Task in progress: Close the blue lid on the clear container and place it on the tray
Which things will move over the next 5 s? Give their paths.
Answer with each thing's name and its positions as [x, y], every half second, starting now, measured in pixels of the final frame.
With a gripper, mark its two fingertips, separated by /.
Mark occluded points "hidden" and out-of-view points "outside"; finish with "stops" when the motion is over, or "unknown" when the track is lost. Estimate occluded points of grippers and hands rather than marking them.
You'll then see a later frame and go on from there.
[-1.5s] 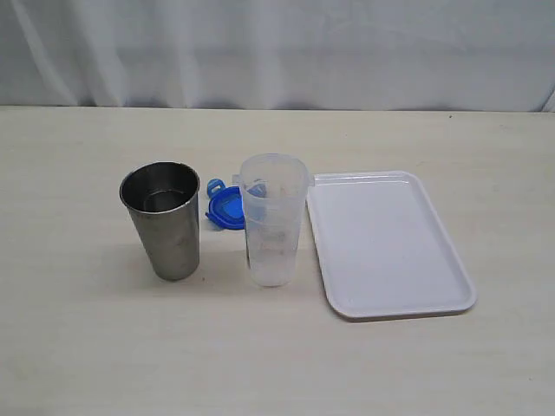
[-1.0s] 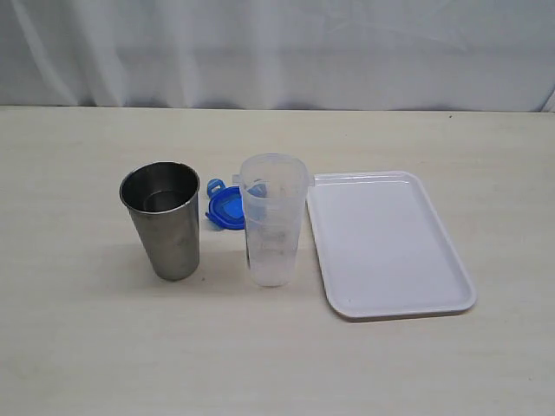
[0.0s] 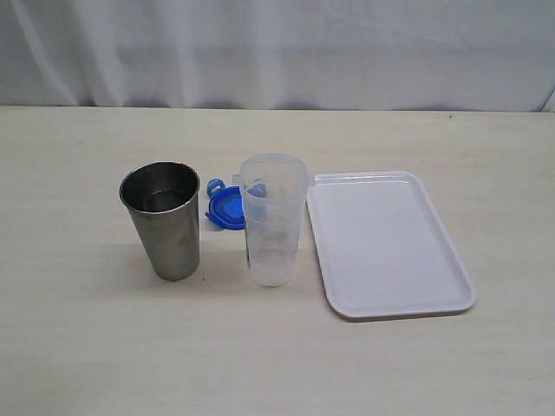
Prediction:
stainless steel cup: [164, 220] [164, 220] [164, 220] [164, 220] [164, 220] [164, 220] [165, 219] [167, 217] [170, 201] [174, 125] [193, 84]
robot's left gripper: outside outside/[76, 172] [64, 186]/[130, 223] [107, 207]/[160, 249] [137, 202]/[180, 244] [152, 194]/[191, 237] [172, 188]/[211, 232] [178, 192]/[207, 226] [179, 175]/[209, 210] [183, 101]/[216, 135] [204, 60]/[237, 95]

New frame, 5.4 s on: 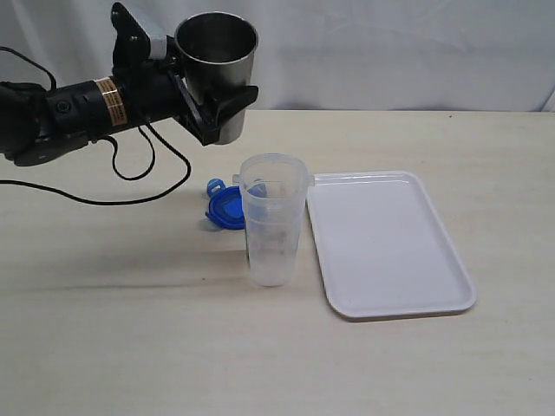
stainless steel cup: [217, 76] [230, 94] [232, 99] [234, 103] [236, 107] [236, 110] [242, 112] [244, 109] [245, 111] [245, 100] [225, 74]
robot's left gripper: [226, 52]/[258, 90] [240, 71]/[262, 123] [240, 76]/[257, 134] [243, 75]/[254, 136] [245, 74]/[252, 137] [246, 74]/[251, 136] [251, 75]/[255, 138] [254, 70]/[259, 133] [256, 70]/[258, 132] [255, 65]/[263, 129] [233, 48]/[265, 91]

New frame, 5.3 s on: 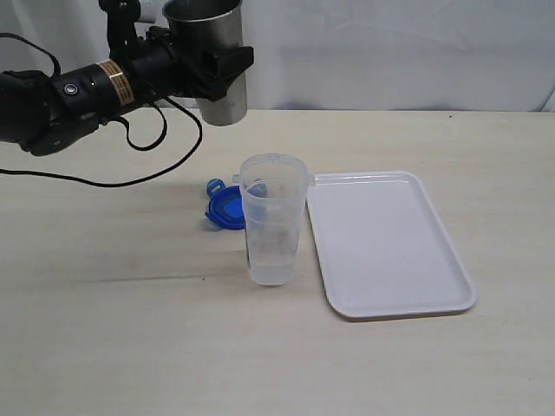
stainless steel cup: [211, 56] [183, 64] [155, 71] [127, 78] [135, 104] [137, 110] [142, 112] [140, 112] stops
robot's left gripper: [214, 33]/[253, 50] outside/[285, 12] outside/[182, 9] [121, 62]/[161, 70] [129, 92]/[167, 102] [132, 93]/[169, 103] [142, 97]/[177, 111] [130, 108]/[170, 121] [127, 113]/[167, 127] [130, 125]/[169, 139] [118, 132]/[160, 143]

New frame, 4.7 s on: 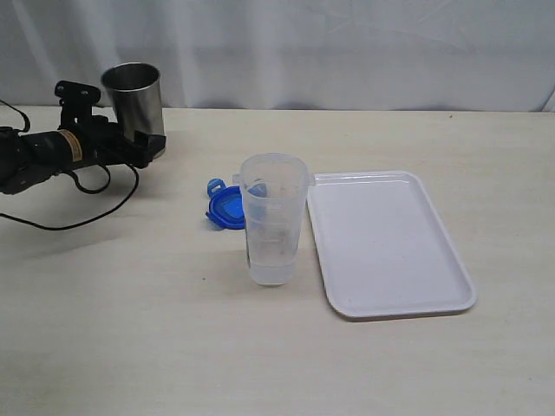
robot's left gripper: [126, 129]/[166, 141] [107, 125]/[152, 137] [57, 68]/[115, 86] outside outside/[32, 3] outside/[31, 3] outside/[31, 3] outside/[31, 2] outside/[32, 0] outside/[40, 10] outside/[43, 53]

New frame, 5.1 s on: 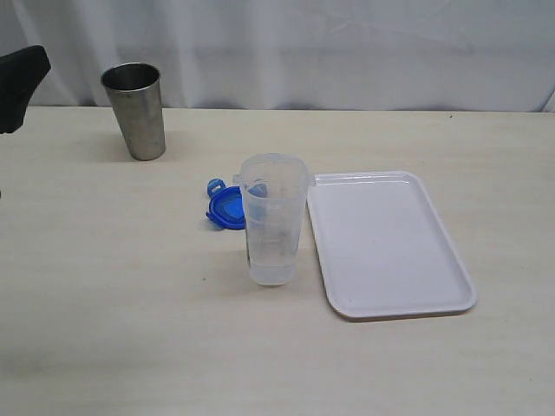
blue plastic lid: [235, 206] [235, 206] [235, 206] [235, 206] [235, 206] [235, 206] [235, 206] [235, 206] [234, 205] [233, 201] [224, 166]
robot's left gripper: outside/[42, 52] outside/[42, 52] outside/[42, 52] outside/[43, 63] [82, 137]/[93, 141] [161, 180]/[183, 185] [206, 175]/[226, 183] [210, 180]/[229, 187] [218, 185]/[223, 187] [220, 173]/[221, 174] [219, 133]/[220, 133]

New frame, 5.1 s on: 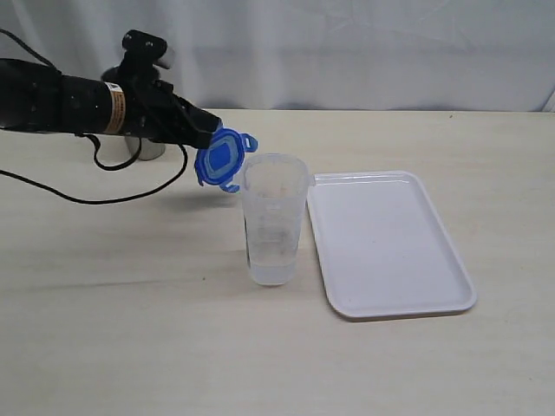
blue plastic lid: [222, 158] [214, 103] [268, 99] [280, 110] [275, 105] [273, 107] [279, 127] [285, 146] [277, 144] [260, 127] [250, 117]
robot's left gripper: [217, 123]/[219, 124] [205, 63]/[206, 64] [260, 56]/[261, 58] [270, 65]/[272, 67] [264, 55]/[265, 57] [272, 76]/[273, 78] [282, 79]/[283, 82] [283, 108]/[283, 111] [283, 104]/[283, 107] [249, 64]/[250, 67] [266, 72]/[266, 75]

